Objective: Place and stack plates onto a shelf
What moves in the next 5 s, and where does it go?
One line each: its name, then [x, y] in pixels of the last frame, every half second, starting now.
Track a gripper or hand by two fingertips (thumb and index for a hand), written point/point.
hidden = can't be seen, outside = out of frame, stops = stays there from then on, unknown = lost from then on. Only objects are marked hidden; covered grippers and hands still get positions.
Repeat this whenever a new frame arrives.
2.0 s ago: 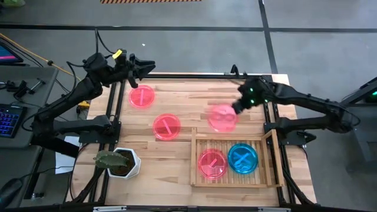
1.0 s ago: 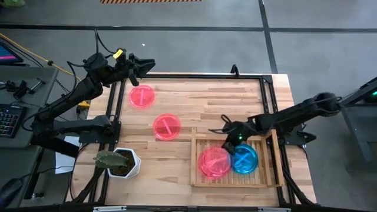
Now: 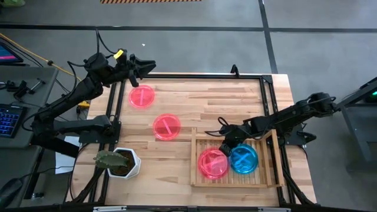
robot's left gripper: [155, 62]/[156, 65] [156, 63]/[156, 66] [156, 63]/[156, 66] [158, 67]/[159, 70] [163, 84]/[166, 86] [156, 115]/[160, 115] [156, 115]/[159, 115] [156, 119]/[160, 119] [156, 121]/[160, 121] [156, 124]/[160, 124] [156, 124]/[160, 125]
robot's right gripper: [220, 149]/[220, 149] [218, 150]/[220, 146] [229, 141]/[231, 134] [226, 105]/[228, 102] [222, 99]/[225, 97] stops

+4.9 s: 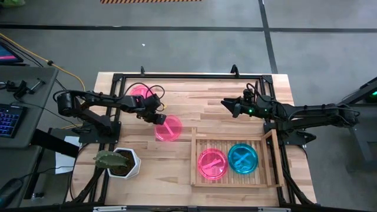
pink translucent plate: [168, 128] [169, 126] [175, 111] [191, 95] [216, 101] [219, 127] [222, 138] [221, 151] [214, 160] [210, 164] [207, 164]
robot's left gripper: [156, 124]/[160, 125] [157, 124]/[159, 125] [163, 108]/[163, 108] [178, 78]/[178, 78] [203, 91]/[203, 91] [209, 115]/[209, 115] [215, 124]/[215, 124] [218, 137]/[218, 137] [218, 145]/[218, 145] [216, 148]/[216, 148] [213, 145]/[211, 150]
robot's right gripper: [221, 101]/[224, 99] [221, 101]/[224, 99] [222, 100]/[224, 98] [224, 93]/[226, 91] [244, 76]/[246, 75] [244, 77]/[247, 75] [242, 79]/[245, 77] stops

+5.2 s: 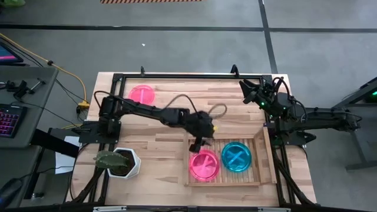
pink translucent plate: [142, 97] [142, 97] [141, 97] [141, 97] [140, 97] [141, 95] [154, 82] [186, 77] [213, 98] [213, 101] [213, 102]
robot's left gripper: [213, 139]/[211, 145] [200, 91]/[201, 96] [160, 96]/[162, 100] [149, 103]/[152, 107] [148, 100]/[150, 104] [150, 101]/[150, 101] [157, 91]/[157, 91] [187, 86]/[187, 86] [203, 108]/[203, 108] [204, 111]/[204, 111] [203, 112]/[203, 112]
robot's right gripper: [240, 81]/[244, 80] [240, 81]/[244, 80] [240, 82]/[243, 81] [239, 82]/[243, 81] [239, 83]/[243, 82] [239, 83]/[243, 82] [239, 83]/[243, 82] [238, 84]/[242, 83] [232, 94]/[233, 96] [224, 103]/[227, 105] [223, 104]/[224, 106]

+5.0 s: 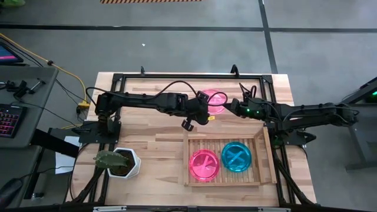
pink translucent plate: [213, 102] [214, 99] [213, 98] [207, 133] [206, 154] [205, 164] stops
robot's left gripper: [203, 112]/[203, 112] [204, 109]/[204, 111] [204, 94]/[202, 100] [180, 62]/[181, 66] [173, 56]/[175, 60] [174, 57]/[175, 61] [173, 57]/[175, 61] [178, 75]/[178, 79] [181, 82]/[182, 84] [177, 79]/[177, 82] [163, 88]/[164, 91]
robot's right gripper: [223, 104]/[224, 106] [224, 104]/[224, 104] [225, 101]/[225, 101] [218, 127]/[218, 127] [211, 143]/[211, 143] [206, 150]/[206, 150] [208, 152]/[209, 147] [220, 146]/[222, 138] [224, 132]/[226, 126] [224, 112]/[226, 106] [224, 110]/[226, 104]

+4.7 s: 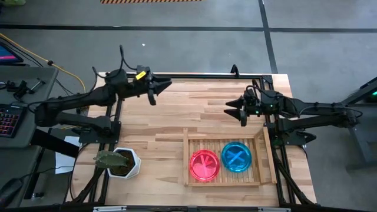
robot's left gripper: [172, 79]/[172, 82] [157, 95]/[157, 98] [144, 99]/[144, 99] [146, 107]/[146, 107] stops
robot's right gripper: [224, 111]/[226, 105] [224, 109]/[226, 103] [224, 108]/[226, 103] [224, 109]/[226, 103] [231, 111]/[232, 108] [235, 114]/[235, 114] [239, 115]/[239, 115] [244, 124]/[244, 124] [239, 122]/[239, 122] stops

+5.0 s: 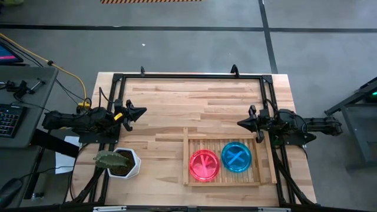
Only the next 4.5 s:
human hand: outside outside outside [0, 185]/[13, 174] [0, 188]/[10, 178] [0, 190]/[9, 181] stops

